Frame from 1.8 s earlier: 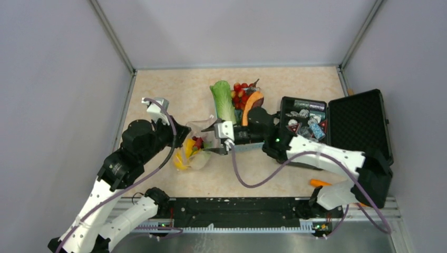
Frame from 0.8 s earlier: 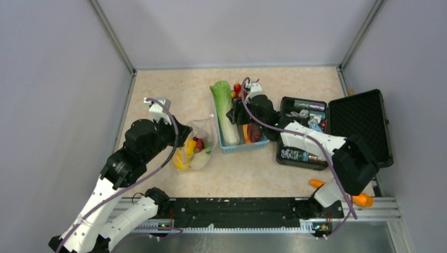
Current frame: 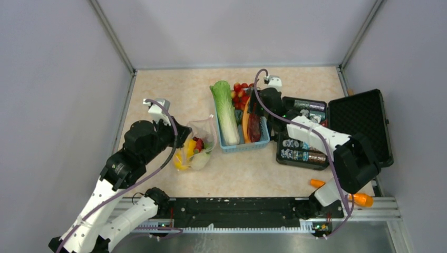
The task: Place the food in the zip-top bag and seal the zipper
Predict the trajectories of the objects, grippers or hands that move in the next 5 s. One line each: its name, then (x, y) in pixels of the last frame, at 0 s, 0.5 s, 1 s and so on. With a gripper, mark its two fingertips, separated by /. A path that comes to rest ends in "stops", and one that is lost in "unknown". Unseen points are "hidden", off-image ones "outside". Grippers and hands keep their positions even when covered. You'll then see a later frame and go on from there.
orange and dark red papaya slice: (252, 120) (251, 120) (249, 120) (245, 118) (243, 120) (239, 128) (239, 128) (245, 126) (249, 131) (238, 139) (224, 142)
robot's left gripper: (191, 128)/(191, 128) (191, 128)/(191, 128) (191, 129)/(191, 129) (191, 129)/(191, 129) (194, 129)/(194, 129) (195, 129)/(195, 129) (195, 129)/(195, 129) (196, 129)/(196, 129) (198, 129)/(198, 129) (202, 131)/(202, 131) (203, 133)/(203, 133)
robot's right gripper: (249, 104)/(264, 105) (250, 97)/(264, 98) (252, 96)/(256, 96) (252, 93)/(252, 93) (238, 106)/(238, 106) (227, 120)/(230, 116) (229, 127)/(231, 124) (236, 120)/(238, 117) (238, 130)/(238, 125) (223, 139)/(222, 133) (208, 140)/(207, 135)

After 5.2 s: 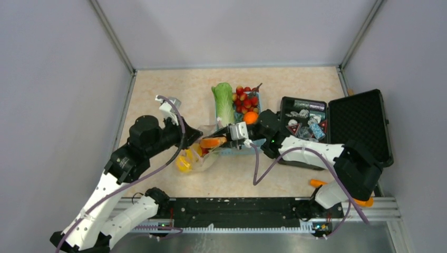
clear zip-top bag: (197, 149) (197, 149) (198, 149) (197, 149) (195, 148) (192, 147) (193, 146) (193, 144) (190, 142) (193, 143) (195, 143)
orange and dark red papaya slice: (217, 143) (211, 142) (205, 144) (205, 145) (203, 148) (198, 150) (198, 147) (196, 145) (192, 145) (197, 144) (198, 144)
yellow toy produce: (186, 160) (186, 161) (185, 163) (184, 163) (183, 161) (180, 158) (179, 157) (177, 153) (174, 150) stops
robot's left gripper: (202, 132)/(202, 132) (200, 130)/(200, 130) (198, 130)/(198, 130) (198, 130)/(198, 130) (201, 131)/(201, 131) (203, 132)/(203, 132) (198, 130)/(198, 130) (198, 130)/(198, 130) (197, 129)/(197, 129) stops
robot's right gripper: (203, 144)/(202, 140) (200, 140)/(200, 136) (204, 144)/(204, 125) (210, 143)/(209, 137) (203, 149)/(203, 147) (195, 153)/(195, 151) (199, 142)/(201, 136) (204, 154)/(204, 149) (193, 151)/(194, 146) (207, 144)/(212, 129) (234, 115)/(249, 109)

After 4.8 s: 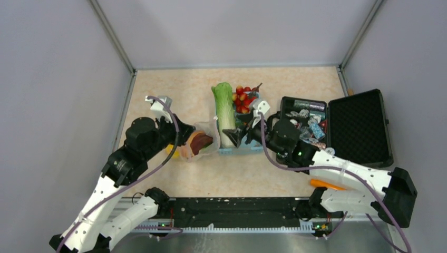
round orange fruit: hidden (250, 121) (249, 121) (249, 123) (249, 124) (244, 120) (219, 129) (206, 135) stops
robot's right gripper: (224, 129)/(236, 116) (236, 112)/(253, 112) (242, 113)/(257, 114) (242, 117)/(259, 118) (245, 120)/(259, 121) (239, 110)/(252, 110) (210, 130)/(221, 120) (198, 134)/(210, 122) (206, 129)/(219, 118) (214, 134)/(223, 129) (216, 132)/(216, 132)

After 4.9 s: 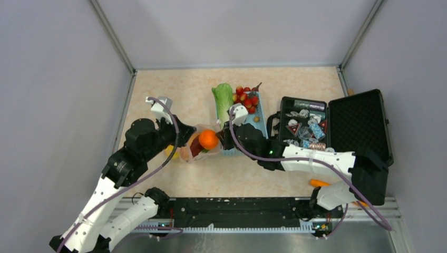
clear zip-top bag: (196, 143) (209, 134) (215, 141) (225, 160) (240, 159) (241, 158) (235, 153) (229, 148) (226, 146) (225, 152) (253, 157)
orange and dark red papaya slice: (195, 145) (205, 145) (209, 152) (231, 171) (239, 162) (241, 160) (235, 157) (229, 154) (224, 154) (227, 159) (255, 170)
round orange fruit: (209, 139) (207, 122) (205, 129) (209, 150) (222, 157) (220, 151) (218, 143) (216, 134) (213, 133) (210, 139) (242, 141)
yellow toy produce: (172, 151) (214, 162) (224, 161) (217, 176) (240, 184) (238, 184) (230, 177) (222, 171) (217, 166) (223, 172) (241, 177)
robot's left gripper: (195, 128)/(195, 128) (186, 122)/(186, 122) (178, 124)/(195, 133) (165, 118)/(186, 126) (197, 130)/(210, 146) (207, 132)/(217, 146) (200, 122)/(214, 133) (195, 119)/(209, 129) (205, 122)/(216, 129) (178, 127)/(194, 132) (184, 125)/(203, 131)
robot's right gripper: (217, 133)/(217, 133) (206, 105)/(206, 105) (201, 115)/(201, 115) (213, 140)/(213, 140) (222, 132)/(222, 132) (222, 129)/(222, 129) (222, 115)/(223, 115) (222, 108)/(222, 108) (226, 113)/(226, 113) (207, 122)/(207, 122) (255, 118)/(256, 118)

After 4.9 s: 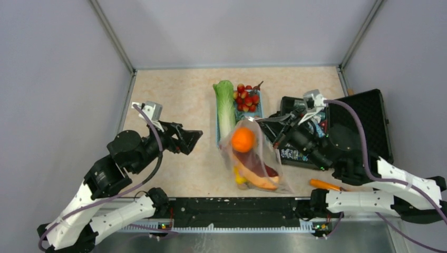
clear zip-top bag: (253, 157) (251, 157) (234, 140) (228, 134) (229, 136) (230, 138) (228, 139) (227, 143) (230, 146) (233, 149) (231, 151)
orange and dark red papaya slice: (255, 170) (256, 167) (233, 142) (223, 133) (223, 135) (223, 137) (221, 140) (221, 145) (225, 147) (228, 149) (227, 151)
round orange fruit: (243, 140) (238, 147) (234, 128) (231, 121) (229, 122) (227, 124) (225, 126) (227, 128) (232, 130) (237, 133) (241, 139)
yellow toy produce: (241, 177) hidden (224, 158) (225, 159) (227, 161) (228, 163) (226, 163) (226, 167) (227, 170) (226, 172) (223, 172)
white radish with green leaves: hidden hidden (237, 146) (237, 147) (239, 148) (239, 149) (237, 150) (238, 154) (240, 157) (240, 161) (238, 165)
light blue basket: (240, 122) (240, 122) (240, 110) (240, 106) stops
green napa cabbage: (226, 111) (226, 111) (227, 100) (228, 95) stops
bunch of small red fruit: (247, 97) (247, 97) (248, 87) (249, 83) stops
robot's left gripper: (184, 125)/(202, 131) (185, 125)/(203, 131) (186, 126)/(204, 133) (199, 123)/(218, 133) (210, 129)/(228, 137) (216, 131)/(232, 136) (219, 133)/(219, 133) (211, 139)/(211, 139) (223, 147)/(223, 147) (227, 149)/(227, 149) (219, 147)/(219, 147)
robot's right gripper: (254, 120)/(254, 120) (232, 125)/(232, 125) (237, 92)/(237, 92) (225, 98)/(225, 98) (226, 98)/(226, 98) (225, 99)/(225, 99) (220, 101)/(223, 101) (236, 106)/(245, 95) (240, 123)/(235, 106) (235, 130)/(225, 114) (239, 136)/(234, 128)

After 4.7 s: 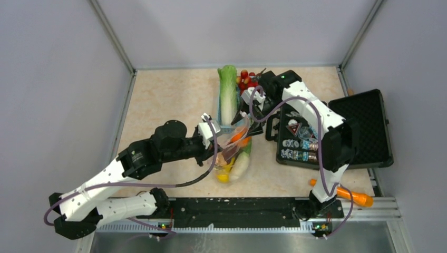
clear zip-top bag: (233, 150) (230, 152) (226, 155) (226, 156) (225, 154) stops
orange and dark red papaya slice: (229, 150) (225, 152) (222, 155) (220, 155) (219, 154) (214, 150) (215, 149) (217, 148) stops
round orange fruit: (240, 136) (241, 142) (242, 147) (241, 148) (240, 146) (239, 143) (240, 144) stops
yellow toy produce: (224, 173) (221, 172) (218, 172) (217, 172) (216, 170) (213, 167) (214, 165) stops
white radish with green leaves: (240, 163) (236, 167) (231, 171) (230, 172) (229, 171) (227, 169) stops
robot's left gripper: (222, 149)/(222, 149) (214, 146)/(214, 146) (210, 144)/(210, 144) (207, 142)/(207, 142) (201, 132)/(216, 151) (230, 128)/(243, 148) (231, 131)/(234, 135) (227, 131)/(232, 137) (224, 135)/(224, 135) (226, 137)/(226, 137) (223, 126)/(234, 143)
robot's right gripper: (240, 138)/(231, 126) (243, 143)/(234, 129) (242, 143)/(239, 136) (240, 135)/(239, 133) (238, 130)/(237, 129) (234, 124)/(234, 124) (235, 126)/(235, 125) (236, 125)/(236, 125) (238, 136)/(238, 126) (238, 129)/(238, 129) (239, 128)/(239, 128)

